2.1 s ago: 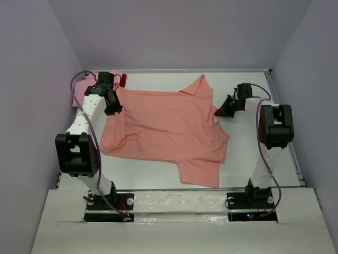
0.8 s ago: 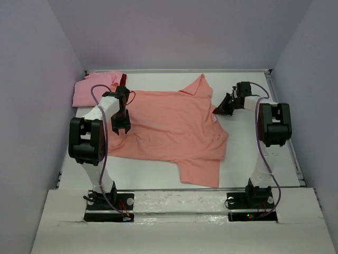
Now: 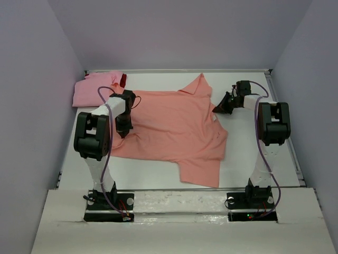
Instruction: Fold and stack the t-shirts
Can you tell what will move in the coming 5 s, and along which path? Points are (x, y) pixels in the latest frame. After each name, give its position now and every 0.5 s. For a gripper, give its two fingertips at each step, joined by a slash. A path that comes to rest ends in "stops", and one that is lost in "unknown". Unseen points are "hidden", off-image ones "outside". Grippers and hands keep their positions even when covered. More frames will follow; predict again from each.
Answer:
salmon t-shirt: (171, 129) (169, 128) (169, 128) (168, 128) (166, 128) (166, 128) (167, 128) (170, 128) (176, 130) (184, 133) (190, 135)
robot's left gripper: (123, 137)/(123, 137) (108, 138)/(108, 138) (100, 138)/(100, 138) (95, 139)/(95, 139) (97, 139)/(97, 139) (98, 139)/(98, 139) (98, 139)/(98, 139) (102, 138)/(102, 138) (119, 145)/(119, 145) (126, 150)/(126, 150) (132, 157)/(132, 157)
robot's right gripper: (213, 111)/(213, 111) (214, 110)/(214, 110) (217, 109)/(217, 109) (224, 108)/(224, 108) (223, 102)/(229, 108) (217, 99)/(222, 105) (212, 107)/(212, 107) (215, 107)/(215, 107) (231, 110)/(231, 110) (243, 113)/(243, 113) (249, 115)/(249, 115)

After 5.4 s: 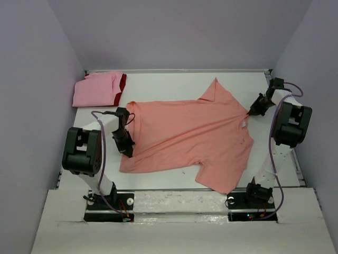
robot's left gripper: (131, 157)/(131, 157) (126, 148)/(126, 148) (116, 149)/(116, 149) (108, 143)/(122, 133) (119, 105)/(124, 101) (125, 98)/(125, 98) (127, 96)/(127, 96) (131, 97)/(131, 97) (133, 97)/(133, 97) (129, 100)/(134, 95) (130, 103)/(135, 98)
robot's right gripper: (250, 115)/(250, 115) (251, 115)/(251, 115) (250, 114)/(250, 114) (250, 114)/(250, 114) (247, 106)/(255, 114) (249, 89)/(258, 96) (222, 80)/(229, 86) (217, 75)/(222, 81) (216, 72)/(221, 78) stops

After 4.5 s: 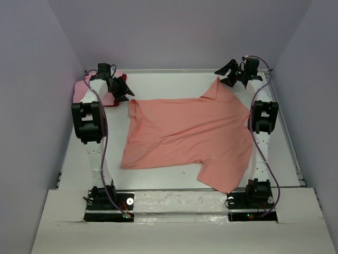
robot's right gripper: (215, 73)/(220, 80) (215, 74)/(219, 81) (213, 75)/(218, 82) (213, 75)/(217, 81) (214, 76)/(216, 80) (215, 78)/(215, 78) (215, 78)/(215, 78) (218, 72)/(218, 72) (219, 73)/(219, 73) (227, 67)/(227, 67) (235, 68)/(235, 68)

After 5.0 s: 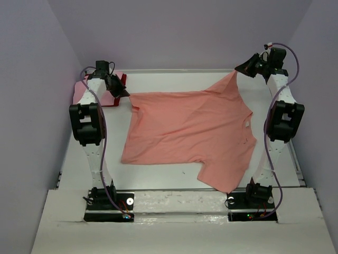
salmon t-shirt: (196, 131) (190, 127) (187, 127) (188, 130) (188, 132) (188, 133) (188, 135) stops
robot's left gripper: (129, 95)/(129, 95) (120, 85)/(120, 85) (120, 82)/(120, 82) (121, 92)/(121, 92) (120, 93)/(120, 93) (120, 95)/(120, 95) (121, 100)/(121, 100) (122, 107)/(122, 107) (122, 110)/(122, 110) (123, 119)/(123, 119) (123, 124)/(130, 119)
robot's right gripper: (235, 68)/(235, 68) (235, 69)/(235, 69) (234, 72)/(234, 72) (234, 77)/(234, 77) (234, 83)/(234, 83) (234, 87)/(234, 87) (234, 95)/(234, 95) (232, 108)/(232, 108) (233, 117)/(233, 117) (234, 128)/(234, 128) (229, 126)/(239, 134)

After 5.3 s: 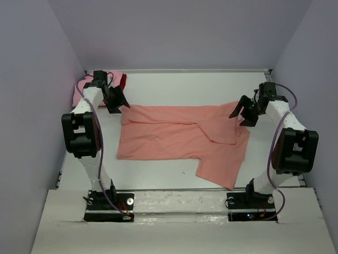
robot's left gripper: (122, 112)/(130, 107) (124, 104)/(132, 99) (139, 108)/(139, 108) (142, 109)/(142, 109) (141, 109)/(141, 109) (134, 110)/(139, 108) (132, 111)/(132, 111) stops
robot's right gripper: (230, 117)/(239, 124) (231, 116)/(232, 116) (230, 111)/(230, 111) (231, 111)/(231, 111) (237, 111)/(237, 111) (237, 111)/(237, 111) (237, 111)/(237, 111) (245, 107)/(245, 107) (234, 89)/(242, 94) (231, 96)/(239, 101) (233, 99)/(241, 104)

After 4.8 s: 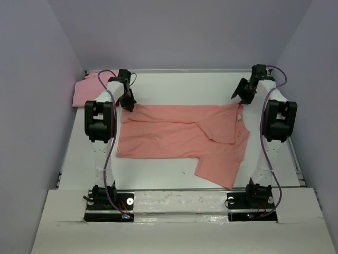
robot's right gripper: (232, 98)/(240, 103) (234, 101)/(240, 104) (236, 98)/(239, 101) (235, 99)/(238, 100) (235, 98)/(240, 102) (234, 100)/(240, 103) (237, 102)/(237, 102) (241, 106)/(241, 106) (243, 106)/(243, 106) (238, 101)/(248, 106) (243, 95)/(254, 101)

